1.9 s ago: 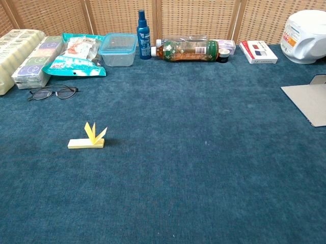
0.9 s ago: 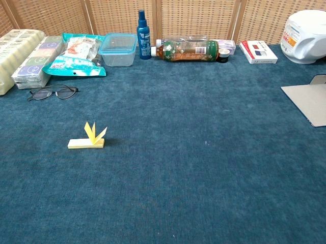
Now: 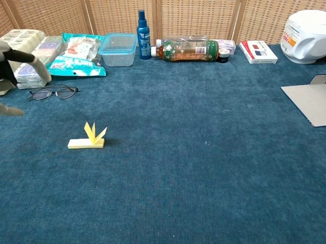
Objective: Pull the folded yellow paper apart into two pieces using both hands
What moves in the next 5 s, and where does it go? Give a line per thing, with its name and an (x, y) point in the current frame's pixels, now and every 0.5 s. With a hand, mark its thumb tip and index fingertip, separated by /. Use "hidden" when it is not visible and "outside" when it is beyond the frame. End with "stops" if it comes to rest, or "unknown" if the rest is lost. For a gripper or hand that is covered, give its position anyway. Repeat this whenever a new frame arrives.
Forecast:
yellow sticky note pad: (86, 143) (86, 143) (86, 143) (86, 143) (86, 143) (86, 143) (86, 143) (86, 144) (82, 124) (87, 98) (111, 84)
folded yellow paper sheets: (95, 134) (95, 134) (95, 134) (95, 134) (95, 134) (95, 134) (94, 135) (92, 136) (87, 116) (90, 88) (114, 73)
left robot hand: (23, 113)/(49, 80) (41, 130)/(57, 108) (54, 141)/(65, 124) (63, 148)/(71, 133) (70, 149)/(78, 135) (74, 150)/(81, 137) (76, 149)/(80, 138) (76, 148)/(79, 139) (71, 128)/(75, 118) (75, 99)/(81, 90) (99, 83)/(106, 74)
right robot hand: outside outside outside outside outside outside outside outside outside (325, 94)/(316, 68) (275, 93)/(265, 54)

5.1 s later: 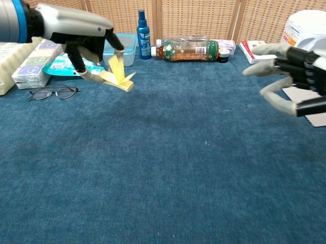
yellow sticky note pad: (116, 81) (140, 75) (151, 80) (158, 84) (163, 87) (167, 89) (169, 88) (167, 86) (167, 89) (165, 90) (164, 91)
folded yellow paper sheets: (119, 70) (144, 64) (157, 70) (165, 74) (171, 76) (176, 78) (178, 78) (177, 76) (175, 77) (175, 79) (177, 83)
left robot hand: (103, 80)/(112, 71) (126, 73)/(137, 65) (137, 77)/(147, 69) (144, 81)/(154, 73) (149, 84)/(159, 75) (154, 86)/(163, 78) (156, 85)/(165, 77) (154, 84)/(163, 75) (154, 86)/(162, 77) (152, 87)/(161, 78) (151, 89)/(160, 80)
right robot hand: (263, 93)/(252, 51) (247, 81)/(237, 38) (240, 90)/(228, 57) (226, 85)/(216, 64) (204, 88)/(193, 64) (185, 89)/(173, 64) (179, 93)/(166, 70) (179, 94)/(167, 69) (177, 91)/(166, 69) (177, 88)/(168, 74) (175, 88)/(170, 82)

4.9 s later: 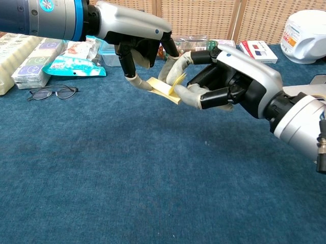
yellow sticky note pad: (165, 90) (164, 93) (164, 95) (164, 95) (159, 96) (147, 100) (139, 95) (144, 107) (145, 118) (142, 120) (142, 120)
folded yellow paper sheets: (177, 83) (178, 84) (179, 86) (180, 86) (179, 86) (184, 101) (196, 133) (201, 146) stops
left robot hand: (151, 88)/(160, 80) (150, 90)/(160, 81) (150, 92)/(160, 83) (150, 93)/(159, 84) (144, 96)/(154, 87) (134, 98)/(143, 90) (127, 94)/(135, 86) (133, 93)/(146, 84) (136, 93)/(164, 72) (80, 90)/(113, 55) outside
right robot hand: (175, 88)/(170, 82) (175, 87)/(171, 84) (176, 88)/(171, 84) (177, 87)/(173, 85) (179, 87)/(176, 85) (188, 88)/(184, 81) (213, 93)/(203, 64) (242, 86)/(234, 45) (263, 76)/(257, 33) (283, 85)/(275, 41) (313, 98)/(309, 61)

